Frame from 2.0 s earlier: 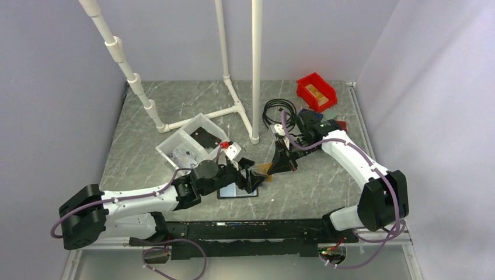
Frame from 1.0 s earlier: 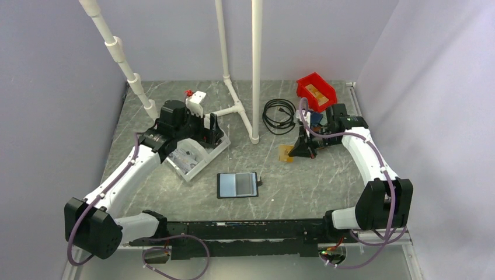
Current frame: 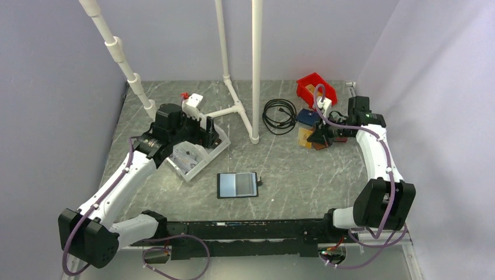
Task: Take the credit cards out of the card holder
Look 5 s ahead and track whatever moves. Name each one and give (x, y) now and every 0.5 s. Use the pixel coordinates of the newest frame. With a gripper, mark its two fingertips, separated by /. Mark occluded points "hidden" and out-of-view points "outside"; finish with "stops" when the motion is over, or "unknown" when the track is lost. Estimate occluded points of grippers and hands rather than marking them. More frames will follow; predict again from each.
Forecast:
gold credit card: (306, 138) (317, 120) (325, 104) (329, 96) (328, 94) (325, 93) (321, 93) (318, 93) stops
robot's right gripper: (308, 140)/(308, 139) (321, 122)/(321, 122) (327, 107)/(327, 107) (332, 98)/(332, 98) (330, 96)/(330, 96) (328, 88)/(328, 88) (324, 87)/(324, 87) (324, 89)/(330, 89) (319, 95)/(325, 94) (309, 122)/(315, 116) (301, 146)/(310, 134)

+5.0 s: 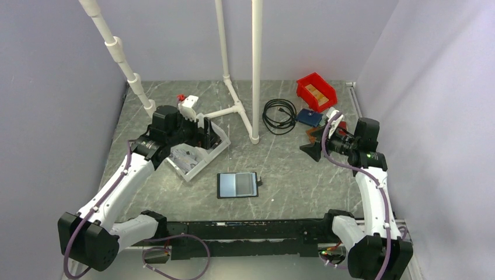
robot's left gripper: (201, 132)/(219, 138) (207, 152)/(223, 150) (215, 165)/(227, 160) (228, 181)/(243, 183) (230, 182)/(248, 188) (233, 182)/(253, 188) (235, 181)/(255, 184) (235, 182)/(252, 184) (238, 181)/(253, 182) (236, 182)/(249, 183) (237, 182)/(249, 183)
robot's right gripper: (301, 147)/(310, 134) (298, 150)/(307, 136) (298, 150)/(307, 136) (297, 151)/(307, 137) (297, 152)/(306, 138) (297, 152)/(306, 139) (297, 152)/(306, 139) (296, 152)/(305, 139) stops

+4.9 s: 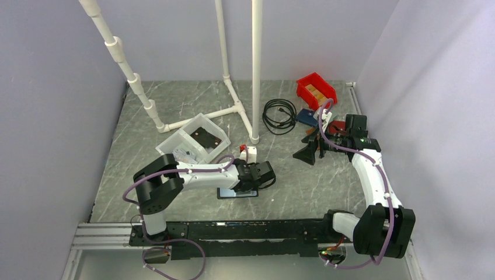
robot's left gripper: (236, 182)/(249, 183) (232, 184)/(236, 183) (228, 183)/(243, 184) (235, 182)/(252, 184) (233, 183)/(249, 185) (232, 185)/(246, 186) (232, 186)/(242, 185) (229, 184)/(237, 183) (226, 184)/(229, 184) stops
robot's right gripper: (294, 154)/(302, 141) (294, 155)/(302, 141) (294, 155)/(302, 141) (293, 155)/(301, 141) (293, 155)/(301, 141) (293, 155)/(301, 141) (293, 155)/(301, 141) (293, 156)/(301, 142) (293, 156)/(300, 142) (292, 156)/(299, 142) (275, 168)/(278, 153)

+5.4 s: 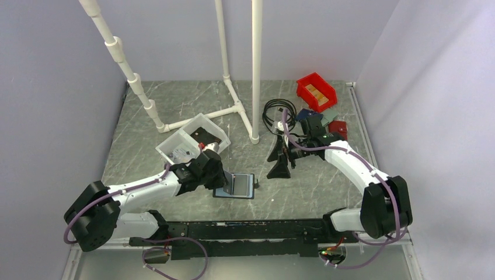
black card holder with clear sleeves: (234, 186) (235, 182) (236, 178) (239, 172) (243, 168) (246, 164) stops
black credit card: (241, 185) (242, 182) (244, 180) (246, 174) (247, 170) (249, 165) stops
robot's left gripper: (225, 183)/(228, 183) (224, 184)/(227, 184) (226, 183)/(226, 183) (236, 173)/(236, 173) (243, 169)/(243, 169) (244, 168)/(244, 168) (247, 167)/(247, 167) (248, 166)/(248, 166) (244, 165)/(246, 166) (244, 165)/(244, 165) (242, 165)/(242, 165)
robot's right gripper: (267, 176)/(267, 161) (263, 180)/(262, 165) (258, 186)/(257, 172) (255, 185)/(252, 174) (252, 177)/(251, 170) (254, 172)/(253, 167) (255, 172)/(253, 169) (255, 171)/(254, 170) stops

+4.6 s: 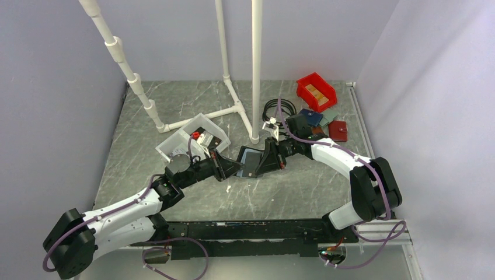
black card holder with clear sleeves: (250, 162) (249, 163) (249, 164) (249, 164) (249, 165) (249, 165) (248, 164) (245, 164) (239, 166) (234, 168) (236, 172)
robot's left gripper: (244, 165)/(244, 165) (241, 165)/(241, 165) (233, 166)/(240, 169) (224, 165)/(236, 171) (239, 169)/(245, 172) (245, 171)/(245, 171) (243, 171)/(243, 171) (240, 169)/(240, 169) (235, 170)/(235, 170) (232, 172)/(232, 172) (236, 176)/(236, 176)

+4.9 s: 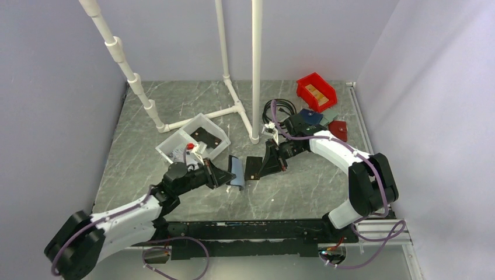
black card holder with clear sleeves: (236, 172) (234, 175) (232, 179) (230, 183) stops
robot's left gripper: (235, 175)/(235, 175) (246, 168)/(246, 168) (230, 184)/(230, 184) (209, 187)/(218, 184) (207, 174)/(222, 175) (234, 165)/(244, 170) (242, 160)/(250, 166) (245, 161)/(251, 165) (248, 160)/(253, 164) (254, 163)/(256, 165) (256, 165)/(256, 165)

